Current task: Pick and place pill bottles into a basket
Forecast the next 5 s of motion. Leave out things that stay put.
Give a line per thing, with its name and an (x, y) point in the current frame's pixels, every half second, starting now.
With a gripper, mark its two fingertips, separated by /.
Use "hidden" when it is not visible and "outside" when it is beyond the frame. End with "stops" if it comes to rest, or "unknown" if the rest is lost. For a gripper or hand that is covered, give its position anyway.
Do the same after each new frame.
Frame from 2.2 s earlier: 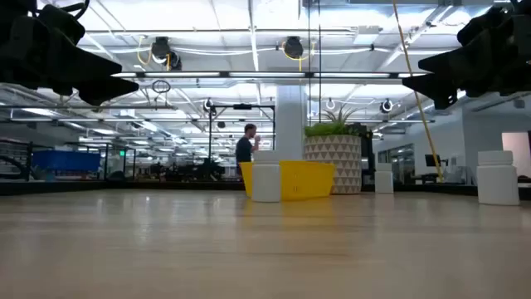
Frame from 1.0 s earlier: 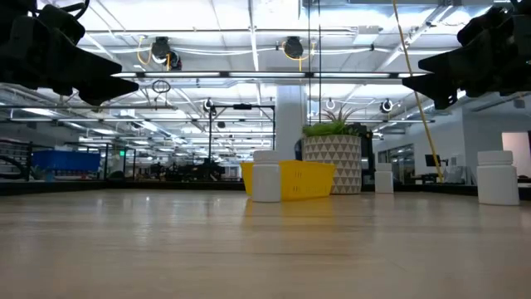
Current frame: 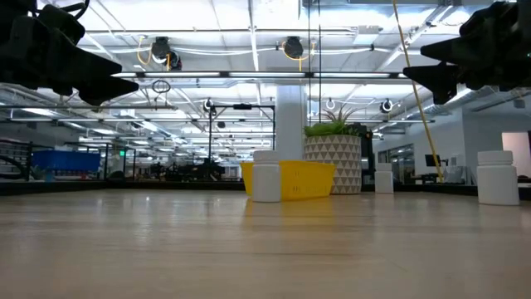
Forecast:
robot's right gripper: (417, 50)/(403, 71) (417, 51)/(403, 70) (421, 45)/(405, 68) (422, 41)/(404, 60) (434, 47)/(417, 63) (426, 76)/(410, 89) (387, 101)/(389, 104) (378, 117)/(389, 118) (383, 140)/(395, 140) (387, 154)/(398, 154) (396, 160)/(410, 158)

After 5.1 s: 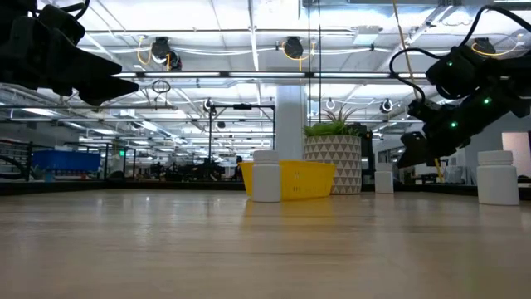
robot's right gripper: (397, 161)/(411, 158) (393, 161)/(408, 159) (388, 153)/(400, 150) (388, 152)/(400, 149) (374, 138)/(386, 136) (373, 148)/(386, 146) (370, 155)/(383, 153) (376, 159)/(390, 157) (373, 159)/(386, 158) (371, 160)/(385, 159) (372, 164)/(386, 163)

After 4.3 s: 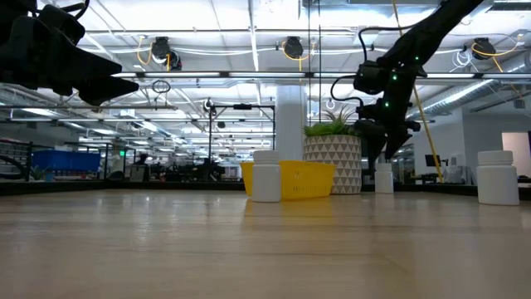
white pill bottle: (383, 178) (383, 178) (383, 178) (385, 178) (395, 166) (407, 114) (363, 53) (340, 79) (317, 105) (308, 125) (309, 141)
robot's right gripper: (371, 159)/(385, 158) (370, 164)/(384, 162) (374, 166)/(387, 165) (376, 169)/(388, 168) (396, 159)/(402, 157) (400, 104)/(407, 104) (361, 38)/(365, 46) (330, 43)/(330, 53) (309, 87)/(310, 92) (298, 98)/(300, 102) (303, 118)/(305, 121)

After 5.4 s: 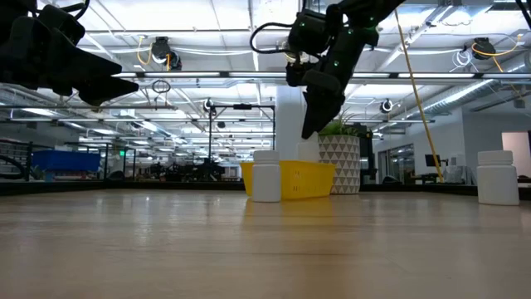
white pill bottle: (309, 152) (313, 167) (304, 175) stops
robot's right gripper: (302, 129)/(306, 132) (307, 144)/(310, 147) (304, 128)/(309, 133) (360, 93)/(362, 100) (431, 90)/(434, 102) (474, 104)/(474, 116) (481, 128)/(482, 140) (483, 138)/(482, 149) (491, 121)/(488, 134) (482, 124)/(478, 135) (486, 123)/(476, 134)

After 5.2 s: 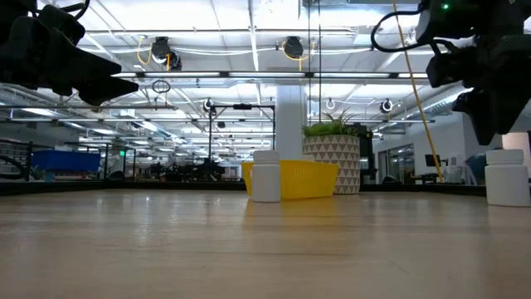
white pill bottle: (507, 178) (507, 178) (507, 178) (507, 178) (507, 178) (507, 178) (507, 177) (496, 161) (426, 93) (335, 106) (288, 118)
robot's right gripper: (492, 122)/(478, 135) (506, 116)/(481, 134) (513, 111)/(480, 125) (515, 126)/(480, 137) (506, 137)/(472, 146) (512, 143)/(478, 152) (512, 149)/(481, 156) (516, 141)/(496, 146) (430, 71)/(419, 79) (337, 90)/(333, 95) (284, 102)/(284, 106)

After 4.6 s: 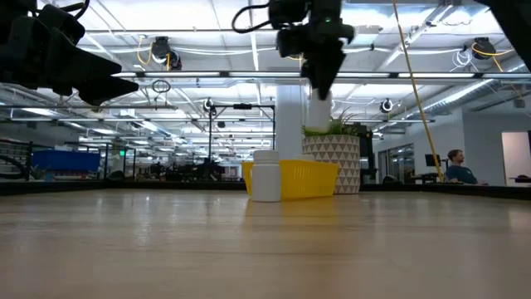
white pill bottle: (319, 110) (280, 120) (286, 140) (291, 161) (310, 174) (316, 176) (318, 176) (320, 172) (318, 161) (322, 164) (328, 170)
yellow plastic basket: (290, 180) (290, 180) (290, 180) (290, 180) (298, 180) (301, 180) (301, 180) (300, 180) (300, 180) (303, 180) (308, 180)
robot's right gripper: (324, 94)/(321, 99) (284, 104)/(284, 108) (283, 115)/(282, 119) (294, 141)/(293, 144) (313, 157)/(311, 160) (315, 159)/(313, 161) (317, 162)/(315, 164) (324, 158)/(322, 160) (322, 143)/(321, 145) (335, 163)/(333, 164) (339, 162)/(335, 163)

